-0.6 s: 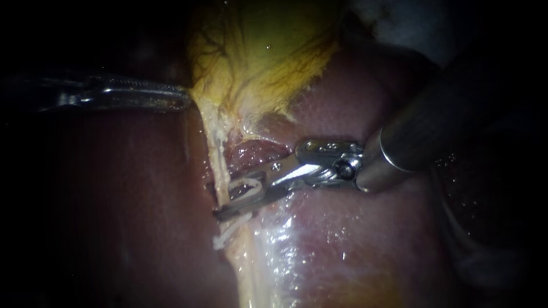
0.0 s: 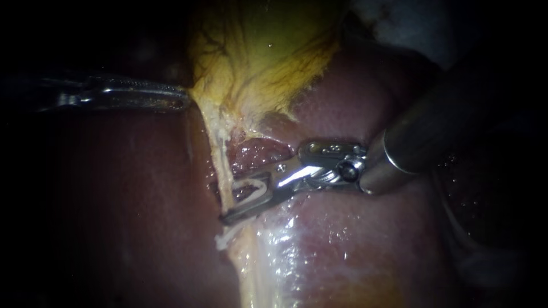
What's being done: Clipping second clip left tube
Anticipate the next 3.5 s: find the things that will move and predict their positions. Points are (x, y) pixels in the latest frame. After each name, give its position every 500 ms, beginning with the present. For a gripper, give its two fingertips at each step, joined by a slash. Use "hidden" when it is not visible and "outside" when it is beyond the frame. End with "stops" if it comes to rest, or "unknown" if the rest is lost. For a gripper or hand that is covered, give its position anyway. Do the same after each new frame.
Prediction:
white surgical clip: (241, 196) (259, 192) (277, 188) (283, 190) (271, 198) (265, 200) (256, 212) (247, 223)
closed white clip: (235, 233) (240, 232) (245, 231) (247, 230) (246, 230) (244, 232) stops
right gripper: (211, 187)/(221, 220) (229, 184)/(240, 220) (246, 180)/(258, 220) (253, 182)/(264, 223) (244, 190)/(256, 230) (238, 193)/(251, 229) (228, 205)/(242, 240) (218, 217)/(233, 251)

